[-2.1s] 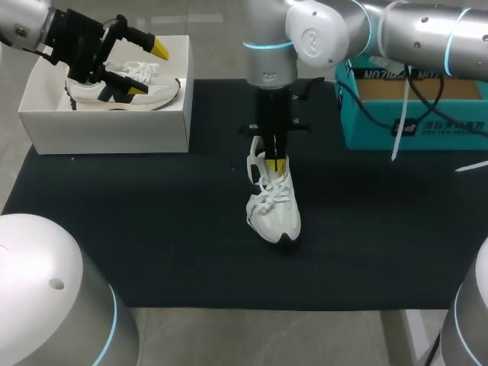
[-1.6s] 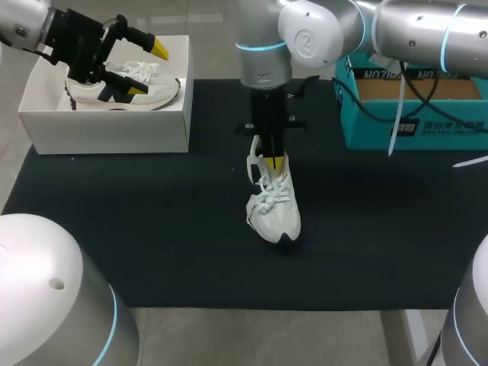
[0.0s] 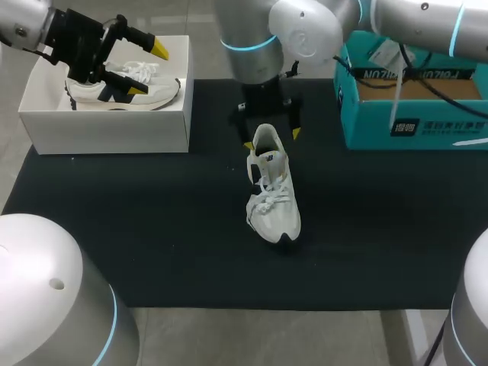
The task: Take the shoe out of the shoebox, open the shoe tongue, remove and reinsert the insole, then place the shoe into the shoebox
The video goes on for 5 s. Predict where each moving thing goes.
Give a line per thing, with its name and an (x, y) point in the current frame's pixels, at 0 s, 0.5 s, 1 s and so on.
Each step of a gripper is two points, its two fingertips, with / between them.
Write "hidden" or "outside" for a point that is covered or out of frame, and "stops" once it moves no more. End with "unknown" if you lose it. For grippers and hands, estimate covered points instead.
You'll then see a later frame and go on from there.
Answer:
white sneaker: (273, 190) (273, 190) (273, 190) (273, 190) (273, 190) (273, 190) (273, 190) (274, 183) (275, 176) (276, 168) (308, 124)
robot's right gripper: (253, 149)/(290, 139) (257, 145)/(287, 126) (276, 142)/(290, 116) (282, 145)/(282, 116) (282, 144)/(281, 116) (280, 137)/(280, 108) (269, 134)/(268, 107) (272, 147)/(270, 123) (269, 145)/(268, 140) (271, 130)/(271, 126) (294, 80)/(293, 75)

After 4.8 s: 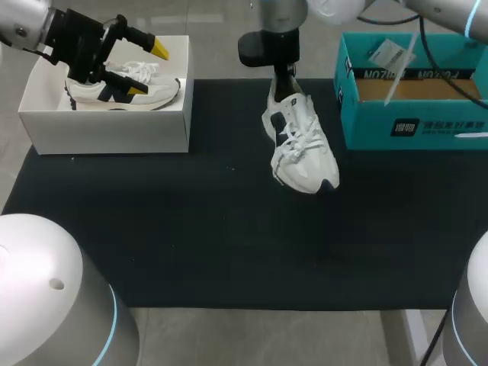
white sneaker: (299, 138) (325, 96) (323, 92) (347, 86) (421, 86) (449, 82) (449, 82) (486, 84) (486, 75) (486, 63) (464, 60)
robot's right gripper: (285, 96)/(284, 91) (303, 50)/(302, 46) (302, 43)/(301, 38) (332, 36)/(332, 31) (410, 42)/(409, 37) (435, 38)/(434, 34) (436, 39)/(435, 34) (481, 39)/(481, 34) outside outside outside

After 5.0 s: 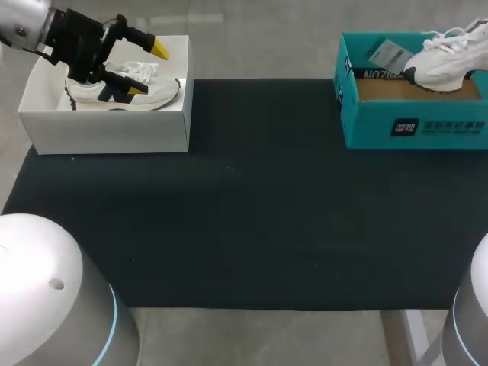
white sneaker: (464, 60) (453, 58) (442, 55) (442, 75) (438, 88) (434, 100) (431, 106) stops
robot's right gripper: outside outside outside outside outside outside outside (480, 101)/outside (473, 72)/outside (460, 72)/outside (458, 80)/outside

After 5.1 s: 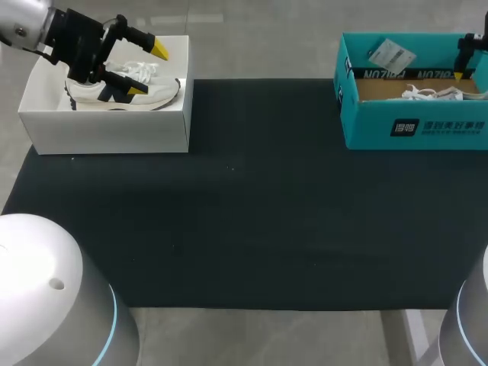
robot's left gripper: (167, 59)/(149, 90) (132, 44)/(111, 63) (101, 48)/(73, 53) (80, 62)/(47, 66) (83, 61)/(49, 65) (70, 67)/(36, 67) (83, 69)/(52, 67) (75, 70)/(60, 69) (74, 81)/(59, 80) (79, 87)/(65, 88) (78, 90)/(69, 90)

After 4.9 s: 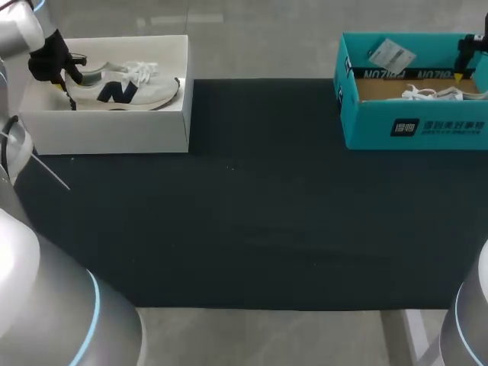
white sneaker: (120, 90) (121, 80) (115, 56) (106, 29) (101, 15) stops
robot's left gripper: (79, 90)/(67, 90) (76, 82)/(73, 82) (69, 59)/(65, 59) (54, 33)/(50, 34) (48, 22)/(44, 23) stops

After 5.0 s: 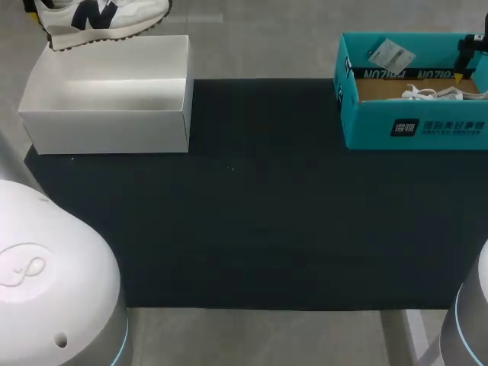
white sneaker: (101, 15) (100, 12) (115, 10) (143, 38) (169, 66) (196, 92) (230, 115) (258, 140) (256, 141) (266, 145) (284, 150)
robot's left gripper: (48, 22)/(43, 23) (45, 16)/(40, 16) (56, 14)/(51, 14) (81, 44)/(76, 43) (99, 67)/(93, 67) (121, 101)/(116, 101) (151, 108)/(145, 107) (180, 126)/(174, 125) (178, 131)/(172, 130) (181, 141)/(175, 141) (206, 148)/(201, 148)

